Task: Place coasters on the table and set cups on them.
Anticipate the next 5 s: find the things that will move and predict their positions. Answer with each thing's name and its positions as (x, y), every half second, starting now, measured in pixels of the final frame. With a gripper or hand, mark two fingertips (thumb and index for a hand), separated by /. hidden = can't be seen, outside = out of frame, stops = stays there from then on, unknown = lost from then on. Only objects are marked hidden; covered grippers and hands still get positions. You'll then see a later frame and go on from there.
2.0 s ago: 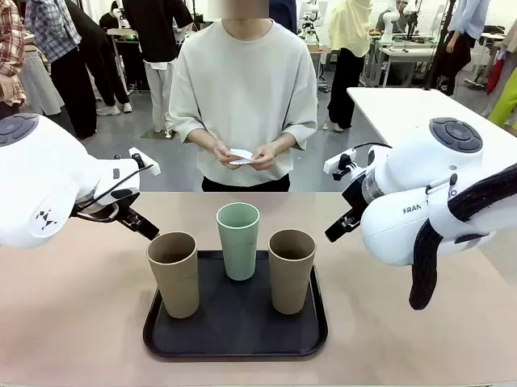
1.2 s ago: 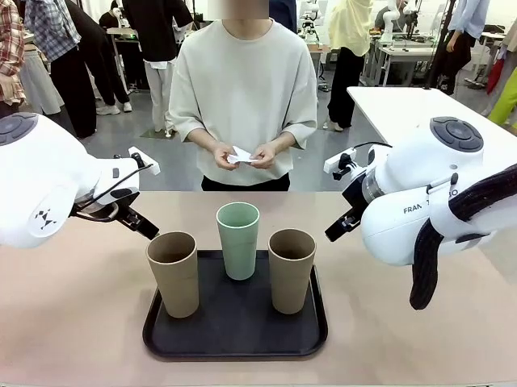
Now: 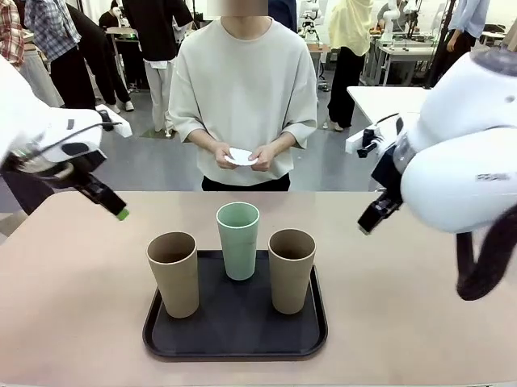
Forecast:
white scalloped paper coaster: (242, 156) (240, 156) (239, 155) (238, 154) (236, 154) (236, 155) (237, 156) (241, 159) (302, 186) (376, 219) (390, 227)
white scalloped paper coaster: (241, 160) (239, 159) (237, 158) (235, 158) stops
hand on the right: (250, 159)/(251, 164) (248, 157)/(250, 163) (247, 156)/(248, 163) (246, 155)/(247, 162) (244, 155)/(246, 162) (244, 155)/(246, 163) (245, 157)/(246, 163) (249, 158)/(244, 165) (312, 183)/(314, 188) (381, 218)/(390, 211) (329, 193)/(333, 191)
robot's left gripper: (121, 219)/(93, 198) (76, 252)/(53, 229) (84, 243)/(62, 228) (21, 189)/(31, 217) outside outside outside stops
robot's right gripper: (396, 208)/(368, 231) (436, 237)/(405, 263) (432, 241)/(401, 261) (469, 249)/(459, 233) (506, 244)/(501, 213) outside outside stops

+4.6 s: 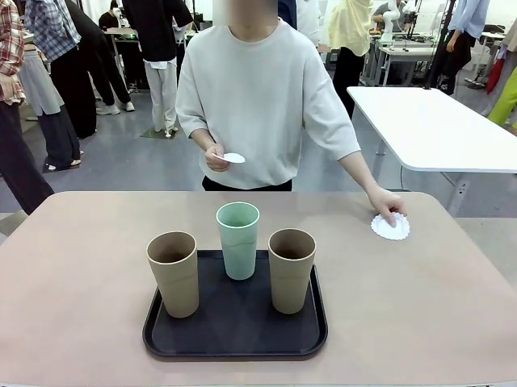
white scalloped paper coaster: (229, 158) (233, 158) (233, 158) (219, 159) (217, 159) (221, 158) stops
hand on the left: (222, 156)/(229, 163) (226, 155)/(232, 162) (226, 154)/(232, 161) (212, 157)/(218, 163) (210, 157)/(216, 164) (215, 156)/(221, 163) stops
hand on the right: (394, 225)/(405, 215) (313, 186)/(315, 185) (244, 155)/(239, 162) (228, 158)/(226, 164) (225, 158)/(224, 164) (230, 158)/(229, 163) (235, 158)/(234, 163) (236, 157)/(234, 162) (233, 157)/(233, 163) stops
robot's right gripper: outside outside outside (457, 208)/(460, 209) (401, 192)/(398, 208) (391, 189)/(387, 208) (388, 185)/(387, 209) (362, 220)/(368, 246) (345, 245)/(356, 272) (329, 259)/(343, 288) (327, 258)/(341, 287)

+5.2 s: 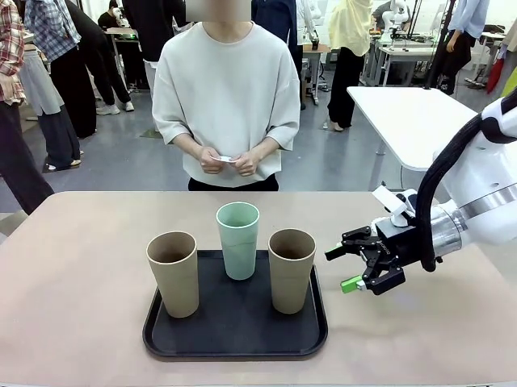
brown cup: (291, 270) (291, 270) (291, 270) (291, 270) (291, 270) (289, 269) (288, 268) (293, 258) (317, 215) (333, 192) (333, 192)
robot's right gripper: (327, 258)/(341, 287) (317, 261)/(333, 293) (307, 257)/(318, 287) (293, 263)/(305, 292) (290, 263)/(302, 292) (279, 271)/(289, 293) (277, 276)/(283, 288) (278, 264)/(291, 289) (302, 220)/(315, 245) (321, 194)/(331, 212) (321, 197)/(330, 215)

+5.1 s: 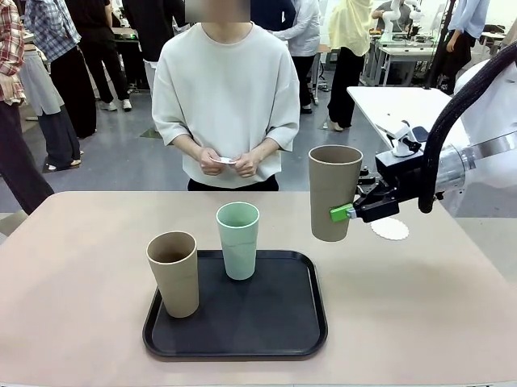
brown cup: (333, 192) (378, 175) (424, 159) (425, 165) (420, 173) (416, 181) (410, 187) (405, 190) (403, 192) (400, 193) (399, 194)
robot's right gripper: (321, 197)/(330, 215) (365, 170)/(372, 184) (410, 163)/(420, 177) (411, 167)/(424, 182) (410, 170)/(422, 185) (402, 184)/(414, 198) (397, 189)/(408, 203) (393, 194)/(404, 207) (391, 194)/(402, 206) (388, 196)/(399, 208) (387, 197)/(399, 209)

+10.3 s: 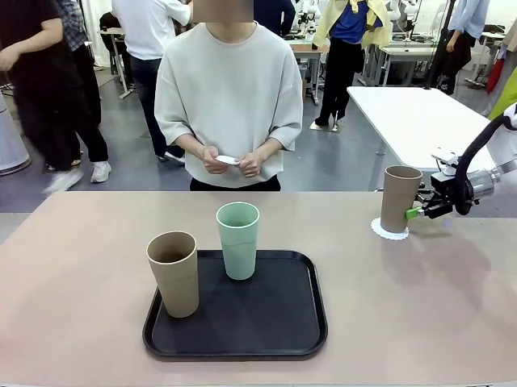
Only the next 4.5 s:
robot's right gripper: (392, 201)/(406, 214) (393, 201)/(406, 214) (394, 204)/(408, 218) (397, 205)/(411, 218) (409, 204)/(420, 218) (435, 196)/(444, 212) (452, 171)/(462, 193) (452, 164)/(466, 189) stops

